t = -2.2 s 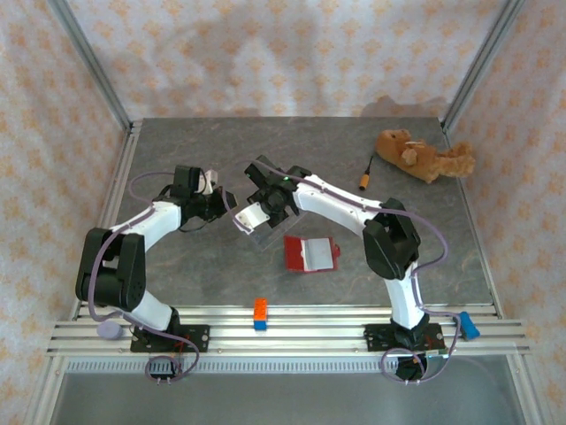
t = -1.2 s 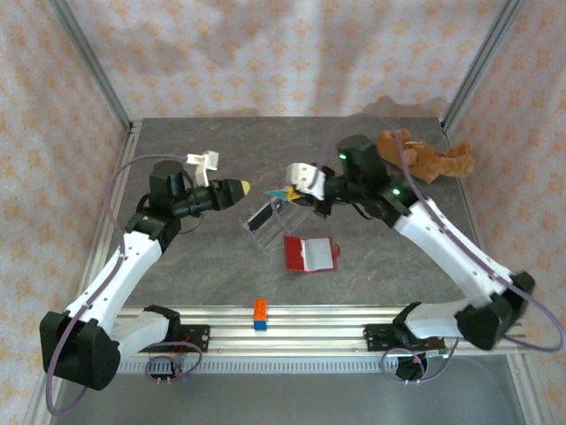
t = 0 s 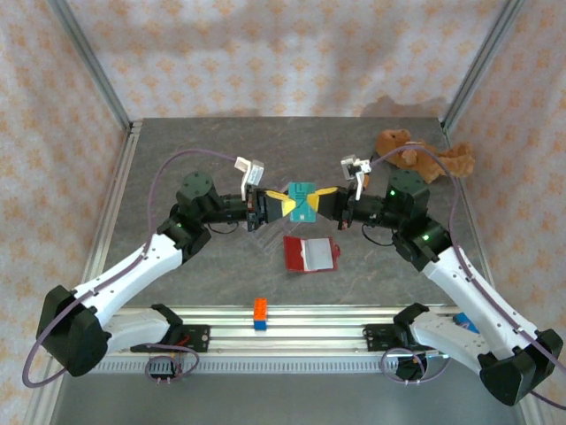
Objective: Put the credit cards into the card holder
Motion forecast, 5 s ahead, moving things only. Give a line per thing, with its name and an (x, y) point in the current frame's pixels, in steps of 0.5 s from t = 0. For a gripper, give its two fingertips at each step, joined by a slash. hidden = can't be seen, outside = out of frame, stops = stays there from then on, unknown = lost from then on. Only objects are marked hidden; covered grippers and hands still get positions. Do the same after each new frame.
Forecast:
teal credit card: (302, 202) (289, 207) (289, 247) (295, 254) (298, 255) (301, 255) (303, 254) (305, 253) stops
robot's left gripper: (295, 203)/(295, 203) (284, 210)/(284, 210) (285, 247)/(286, 247) (293, 254)/(293, 254) (294, 254)/(294, 254) (297, 255)/(297, 255) (298, 254)/(298, 254) (301, 253)/(301, 253) stops
robot's right gripper: (309, 198)/(309, 198) (322, 203)/(340, 203) (331, 243)/(352, 245) (335, 244)/(340, 244) (337, 243)/(337, 243) (335, 246)/(335, 246) (334, 247)/(334, 247) stops

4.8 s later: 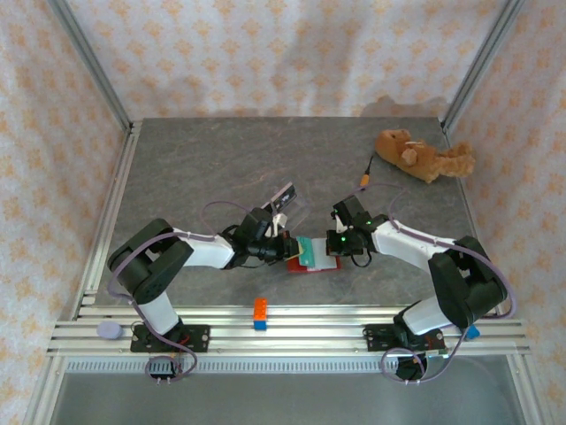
teal credit card: (305, 251) (308, 249) (310, 245) (307, 248) (300, 254) (294, 257) (287, 263) (251, 242) (214, 222) (202, 222) (216, 233)
clear acrylic card stand with dark cards: (276, 218) (276, 218) (276, 218) (276, 218) (275, 218) (274, 218) (274, 218) (274, 218) (274, 218) (275, 211) (277, 202)
robot's left gripper: (301, 251)/(301, 251) (304, 248)/(304, 248) (305, 246)/(305, 246) (303, 248)/(303, 248) (296, 255)/(296, 255) (292, 251)/(292, 251) (285, 261)/(285, 261) (273, 270)/(273, 270) (230, 220)/(230, 220) (195, 225)/(195, 225) (214, 237)/(215, 237)
robot's right gripper: (330, 249)/(330, 249) (330, 249)/(330, 249) (329, 249)/(333, 249) (334, 249)/(335, 249) (343, 243)/(354, 243) (333, 251)/(349, 253) (331, 259)/(344, 262) (327, 260)/(338, 263) (291, 240)/(310, 235) (256, 248)/(271, 239) (259, 222)/(270, 217)

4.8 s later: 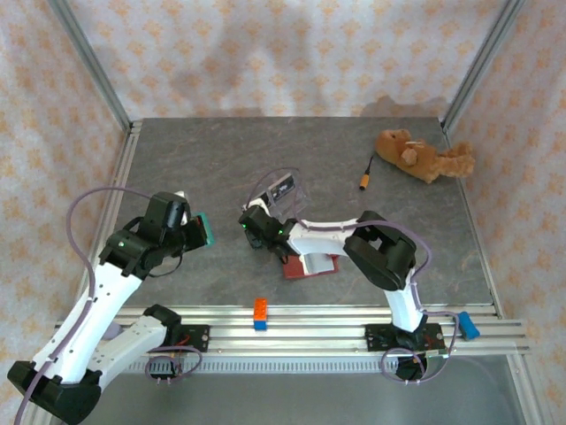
teal credit card: (203, 230) (236, 237) (271, 246) (290, 253) (301, 256) stops
clear acrylic card stand with dark cards: (275, 205) (279, 198) (282, 192) stops
robot's left gripper: (202, 231)/(202, 231) (229, 235)/(229, 235) (267, 247)/(267, 247) (293, 255)/(293, 255) (299, 257)/(299, 257) stops
robot's right gripper: (254, 232)/(265, 227) (269, 222)/(284, 216) (319, 228)/(339, 227) (326, 255)/(344, 254) (325, 255)/(340, 254) (326, 256)/(337, 256) stops

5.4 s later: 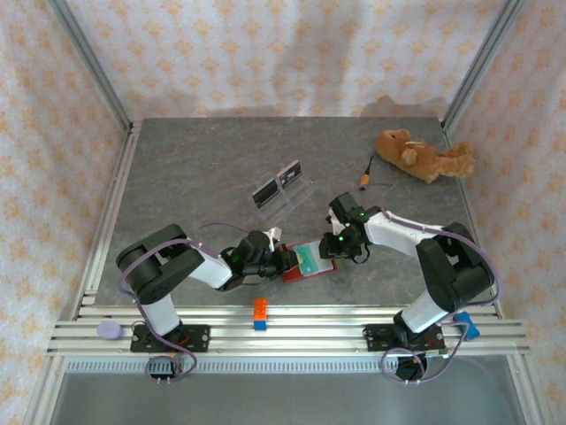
robot's left gripper: (301, 261)/(301, 261) (302, 259)/(302, 259) (304, 261)/(307, 259) (295, 261)/(304, 257) (287, 258)/(287, 258) stops
robot's right gripper: (323, 256)/(333, 256) (321, 256)/(333, 256) (320, 256)/(333, 256) (317, 256)/(336, 255) (304, 254)/(333, 247) (300, 259)/(328, 251) (299, 258)/(328, 250) (307, 256)/(336, 246) stops

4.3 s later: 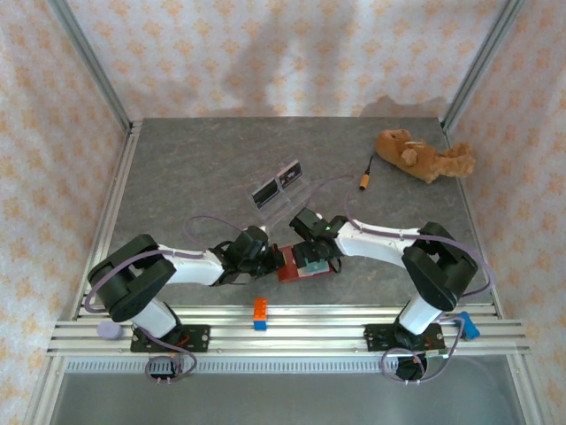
robot's right gripper: (304, 257)/(333, 247) (306, 255)/(336, 246) (309, 268)/(327, 268) (313, 264)/(329, 267) (311, 265)/(330, 268) (313, 264)/(333, 266) (316, 263)/(335, 265) (314, 260)/(329, 261) (314, 263)/(331, 264) (312, 264)/(327, 266) (307, 263)/(320, 265)

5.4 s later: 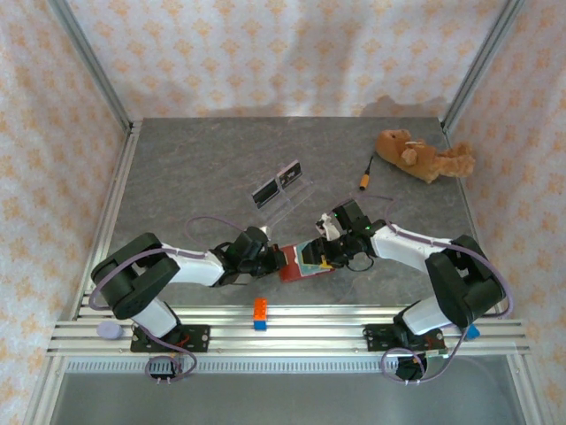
teal credit card: (310, 256) (301, 259) (291, 262) stops
robot's left gripper: (286, 260)/(286, 260) (280, 255)/(281, 255) (256, 240)/(262, 237) (218, 221)/(240, 215) (224, 185)/(245, 176) (238, 173)/(254, 164) (250, 175)/(261, 166) (258, 179)/(266, 171) (259, 183)/(267, 175) stops
robot's right gripper: (302, 262)/(315, 264) (297, 263)/(308, 265) (283, 268)/(295, 269) (283, 224)/(309, 220) (282, 184)/(305, 196) (280, 161)/(294, 174) (280, 164)/(293, 177) (278, 162)/(286, 171) (280, 163)/(284, 167) (280, 168)/(286, 173) (280, 168)/(286, 172)

